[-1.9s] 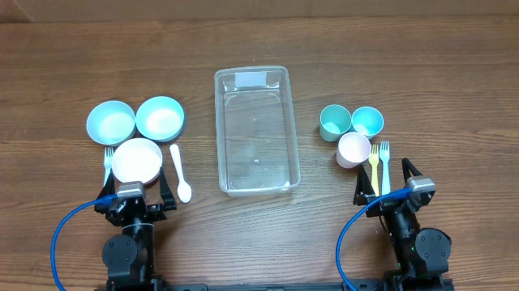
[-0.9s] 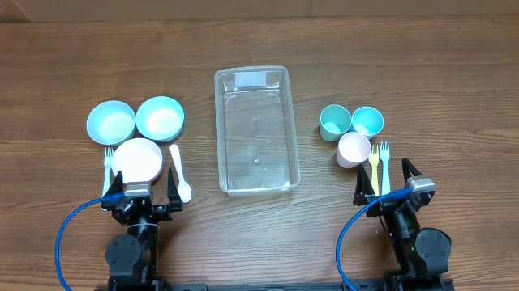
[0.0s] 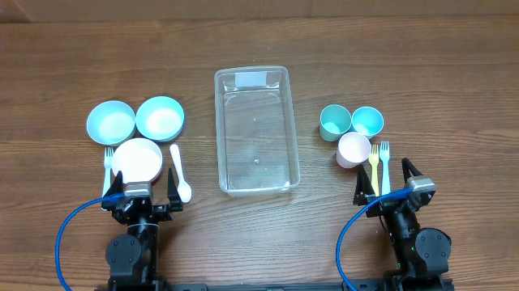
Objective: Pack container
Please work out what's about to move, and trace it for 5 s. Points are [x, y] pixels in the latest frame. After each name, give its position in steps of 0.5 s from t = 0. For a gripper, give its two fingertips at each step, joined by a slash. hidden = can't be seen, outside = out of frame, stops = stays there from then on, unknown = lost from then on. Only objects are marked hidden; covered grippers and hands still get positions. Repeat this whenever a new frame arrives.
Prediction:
white bowl: [137, 161] [137, 161] [137, 161] hidden [138, 162] [138, 162] [138, 162] [136, 165] hidden hidden [246, 91]
robot's left gripper: [123, 173]/[168, 170] [128, 171]/[173, 171] [134, 165]/[179, 167] [159, 179]/[196, 178] [138, 144]/[170, 144] [147, 159]/[171, 159] [157, 165]/[160, 165] [158, 168]/[158, 168] [167, 136]/[167, 136] [246, 103]/[246, 103] [265, 106]/[265, 106]

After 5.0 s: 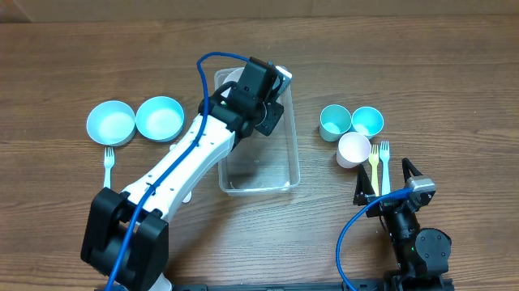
white bowl: [246, 91] [248, 101] [256, 108] stops
light blue bowl: [160, 119] [160, 119] [160, 119] hidden hidden hidden hidden hidden hidden [252, 87] [257, 107]
robot's left gripper: [265, 106]/[265, 106] [266, 117]/[266, 117] [264, 118]/[267, 120] [229, 100]/[245, 108] [156, 118]/[183, 118] [171, 127]/[192, 132] [173, 132]/[178, 133] [166, 111]/[166, 111] [252, 85]/[252, 85] [272, 105]/[273, 106] [262, 98]/[281, 112]

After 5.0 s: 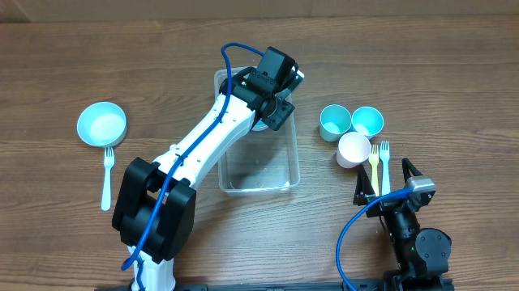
light teal bowl: [102, 124] [102, 124] [102, 124] [103, 125] [103, 126] [104, 128] [99, 125] [126, 57] [213, 79] [254, 91] [256, 102]
robot's left gripper: [262, 98]/[281, 112] [172, 95]/[206, 101] [108, 131]/[140, 127] [108, 130]/[133, 128] [118, 134]/[136, 135] [125, 133]/[129, 133] [125, 127]/[125, 127] [169, 67]/[169, 67] [267, 92]/[267, 92] [277, 105]/[278, 105] [267, 98]/[287, 111]

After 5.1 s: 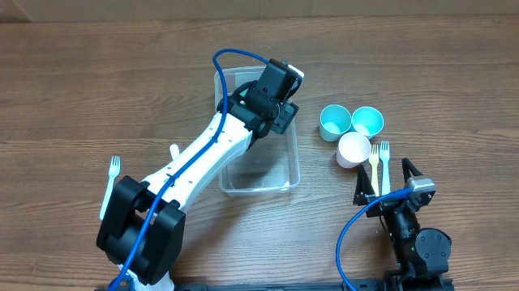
robot's left gripper: [263, 96]/[286, 110] [220, 115]/[251, 126] [157, 160]/[203, 150] [153, 184]/[184, 165] [166, 180]/[189, 169] [174, 177]/[185, 174] [172, 173]/[184, 170] [174, 172]/[183, 169] [175, 164]/[179, 163] [166, 170]/[184, 166] [170, 170]/[185, 166]

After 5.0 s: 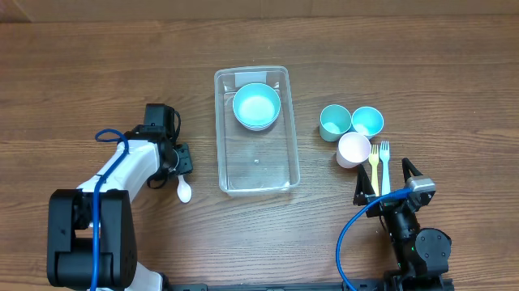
white plastic spoon: [180, 174] [179, 177] [177, 167] [198, 128] [230, 121] [240, 131] [242, 142] [250, 139] stops
robot's left gripper: [170, 170]/[185, 166] [176, 170]/[179, 169] [175, 158]/[177, 158] [182, 104]/[185, 104] [237, 104]/[242, 105] [240, 122]/[244, 122] [220, 122]/[243, 121] [183, 123]/[205, 119] [139, 127]/[164, 118] [80, 173]/[105, 157] [78, 219]/[97, 199]

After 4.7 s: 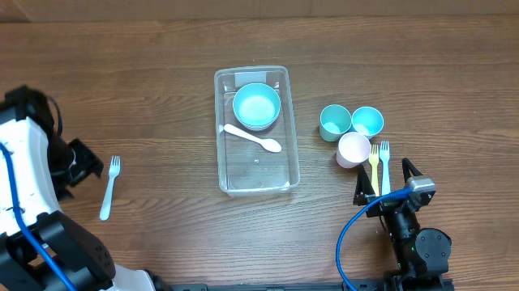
pale blue plastic fork: [109, 188] [109, 188] [109, 188] [114, 187] [119, 185] [122, 184] [122, 184] [122, 184] [122, 184] [130, 162] [147, 115]
robot's left gripper: [75, 196]/[98, 177] [76, 223]/[94, 203] [73, 232]/[90, 212] [90, 224]/[104, 206] [101, 214]/[114, 198] [104, 212]/[117, 199] [98, 176]/[112, 164] [110, 187]/[124, 175] [115, 185]/[122, 179] [118, 179]/[121, 176] [152, 128]/[156, 125]

